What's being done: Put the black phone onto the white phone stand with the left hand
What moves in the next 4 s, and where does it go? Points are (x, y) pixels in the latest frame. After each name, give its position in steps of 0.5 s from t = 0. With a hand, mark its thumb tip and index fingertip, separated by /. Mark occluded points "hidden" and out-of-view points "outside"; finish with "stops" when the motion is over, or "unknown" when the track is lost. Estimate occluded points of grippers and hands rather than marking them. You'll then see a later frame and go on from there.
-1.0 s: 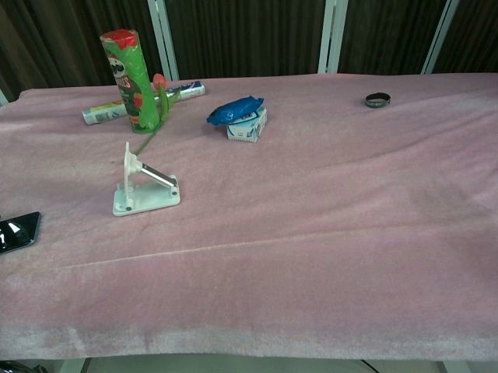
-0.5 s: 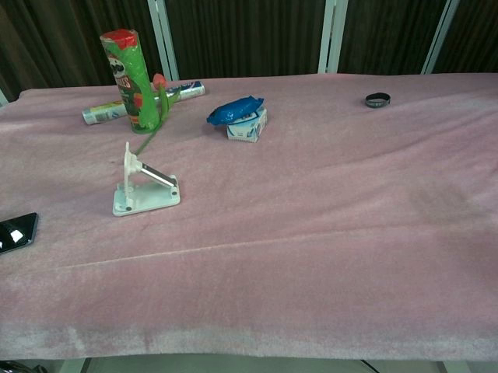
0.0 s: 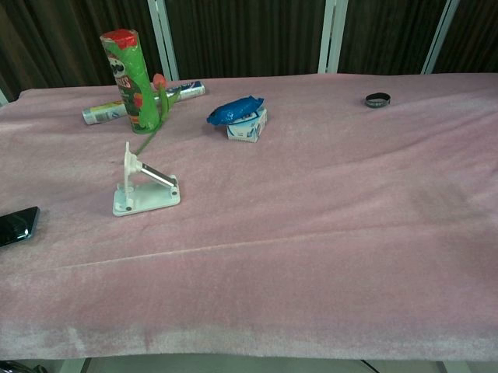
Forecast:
black phone with blue back: (9, 228) (7, 152) (30, 117) (78, 121) (103, 139) (120, 148) (124, 153) stops
left robot hand: outside outside (30, 138)/(45, 113) (83, 143)/(84, 113) (107, 161)/(108, 130) (124, 167)/(123, 138) (126, 175)/(124, 138) (128, 180)/(123, 139) (115, 176)/(100, 117)

